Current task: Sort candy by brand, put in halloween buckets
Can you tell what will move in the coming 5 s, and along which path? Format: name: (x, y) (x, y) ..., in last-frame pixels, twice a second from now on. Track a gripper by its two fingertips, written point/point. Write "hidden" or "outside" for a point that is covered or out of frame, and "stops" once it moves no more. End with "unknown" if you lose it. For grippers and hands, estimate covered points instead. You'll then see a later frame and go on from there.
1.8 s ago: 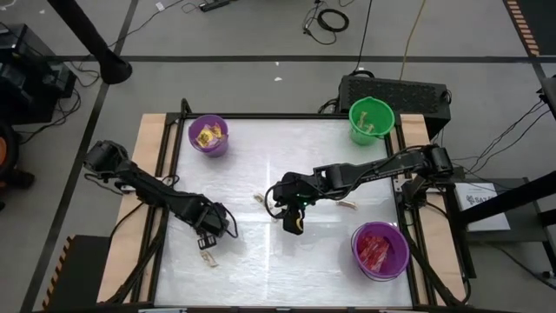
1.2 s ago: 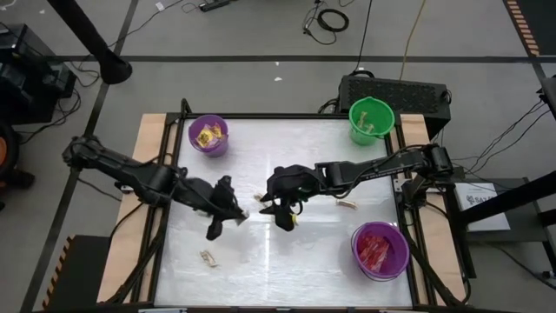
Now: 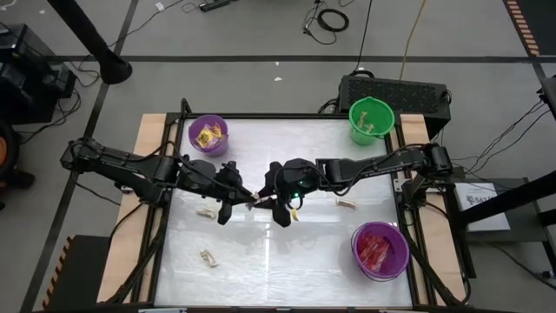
cream wrapped candy: (252, 201) (270, 191) hidden hidden hidden hidden (368, 129) stops
robot's left gripper: (256, 198)/(256, 199) (255, 192)/(255, 200) (233, 183)/(237, 196) (209, 188)/(215, 200) (213, 187)/(219, 199) (211, 186)/(217, 198) (208, 187)/(212, 197) (211, 195)/(214, 205) (214, 196)/(217, 206) (227, 199)/(228, 210) (227, 200)/(228, 210)
robot's right gripper: (253, 206)/(253, 199) (255, 201)/(255, 201) (303, 162)/(303, 162) (355, 114)/(355, 114) (366, 110)/(366, 110) (376, 109)/(377, 108) (370, 111)/(379, 108) (327, 140)/(334, 135) (286, 183)/(289, 176) (277, 210)/(279, 203) (279, 228)/(280, 224)

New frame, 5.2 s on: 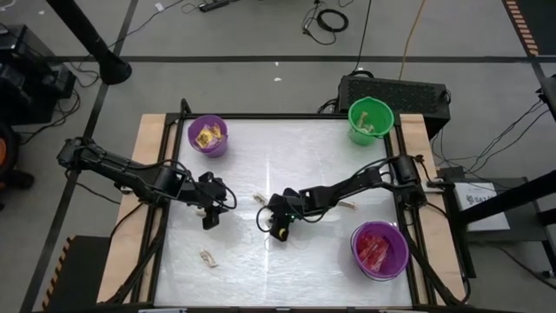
cream wrapped candy: (279, 214) hidden hidden hidden hidden hidden hidden (371, 129) hidden (371, 129) (371, 129)
robot's left gripper: (227, 200)/(228, 211) (234, 198)/(235, 209) (251, 193)/(252, 203) (258, 193)/(260, 202) (259, 185)/(262, 192) (259, 183)/(262, 190) (258, 183)/(262, 189) (256, 192)/(259, 200) (231, 219)/(233, 228) (233, 215)/(234, 226) (237, 209)/(238, 220)
robot's right gripper: (278, 224)/(279, 222) (289, 202)/(289, 201) (307, 172)/(307, 172) (329, 138)/(329, 138) (352, 120)/(352, 120) (369, 110)/(369, 110) (372, 112)/(373, 111) (354, 123)/(358, 120) (337, 164)/(339, 161) (348, 196)/(350, 192) (346, 204)/(348, 200)

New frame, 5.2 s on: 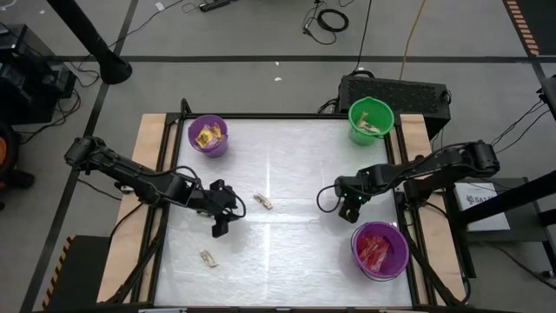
cream wrapped candy: (346, 203) (346, 203) hidden hidden hidden hidden hidden hidden (366, 127) stops
robot's left gripper: (237, 208)/(238, 219) (241, 209)/(242, 220) (250, 205)/(252, 215) (252, 202)/(253, 211) (251, 203)/(253, 212) (251, 199)/(254, 208) (250, 202)/(253, 210) (231, 205)/(234, 214) (197, 200)/(202, 209) (185, 194)/(191, 202) (184, 190)/(191, 197)
robot's right gripper: (348, 206)/(349, 202) (349, 203)/(349, 203) (338, 186)/(338, 186) (353, 134)/(353, 134) (371, 109)/(371, 108) (372, 108)/(375, 107) (341, 120)/(345, 117) (291, 146)/(292, 142) (247, 196)/(246, 191) (215, 210)/(215, 203) (205, 215)/(207, 203)

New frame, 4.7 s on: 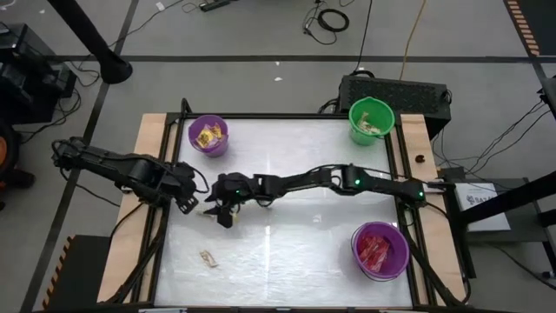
cream wrapped candy: (205, 213) (206, 214) (206, 216) (222, 209) (264, 175) (295, 139) hidden hidden hidden (367, 126) hidden
robot's left gripper: (184, 191)/(190, 198) (185, 189)/(192, 196) (187, 188)/(194, 195) (189, 185)/(196, 192) (199, 179)/(206, 186) (208, 180)/(215, 186) (214, 178)/(221, 184) (215, 182)/(222, 189) (214, 187)/(221, 195) (215, 186)/(220, 196) (215, 189)/(217, 199)
robot's right gripper: (205, 212)/(206, 202) (209, 213)/(211, 202) (211, 217)/(213, 210) (225, 210)/(225, 210) (268, 175)/(268, 175) (334, 125)/(334, 125) (375, 122)/(375, 122) (377, 126)/(378, 126) (373, 129)/(378, 126) (322, 126)/(326, 123) (257, 181)/(259, 176)

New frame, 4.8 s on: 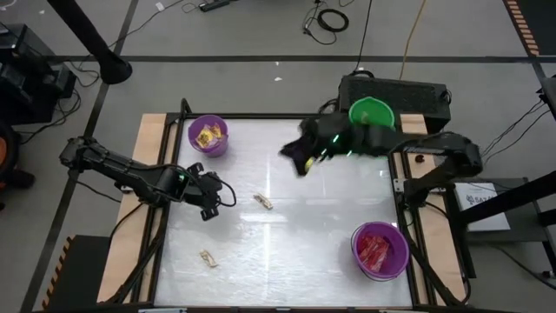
robot's left gripper: (216, 186)/(220, 196) (212, 193)/(214, 204) (209, 201)/(209, 212) (209, 201)/(210, 212) (210, 199)/(211, 210) (210, 199)/(211, 210) (209, 200)/(210, 211) (211, 196)/(213, 206) stops
robot's right gripper: (281, 152)/(284, 148) (240, 218)/(241, 212) (218, 252)/(217, 245) (206, 264)/(204, 257) (209, 258)/(207, 251) (204, 263)/(203, 256) (206, 258)/(206, 257) (212, 251)/(212, 251) (215, 257)/(214, 254) (217, 267)/(214, 255) (215, 262)/(215, 260)

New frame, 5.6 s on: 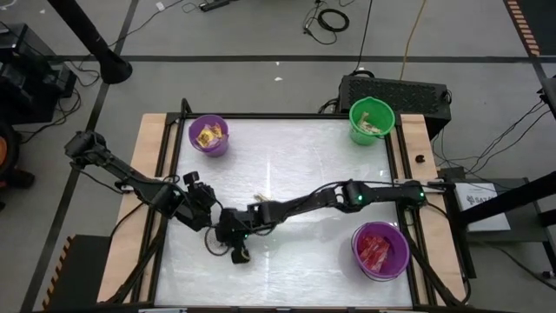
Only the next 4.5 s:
cream wrapped candy: (223, 243) (257, 204) (293, 137) (345, 106) (364, 121) (367, 119) (366, 122) stops
robot's left gripper: (212, 191)/(215, 202) (210, 186)/(213, 196) (219, 186)/(223, 196) (223, 161)/(229, 168) (226, 135)/(234, 139) (228, 139)/(235, 142) (234, 147)/(239, 152) (232, 159)/(237, 165) stops
robot's right gripper: (220, 246)/(220, 246) (260, 206)/(259, 206) (300, 140)/(300, 140) (349, 112)/(349, 112) (370, 124)/(370, 124) (378, 124)/(378, 124) (381, 122)/(384, 119) (361, 110)/(368, 106) (315, 142)/(317, 135) (289, 184)/(288, 176)

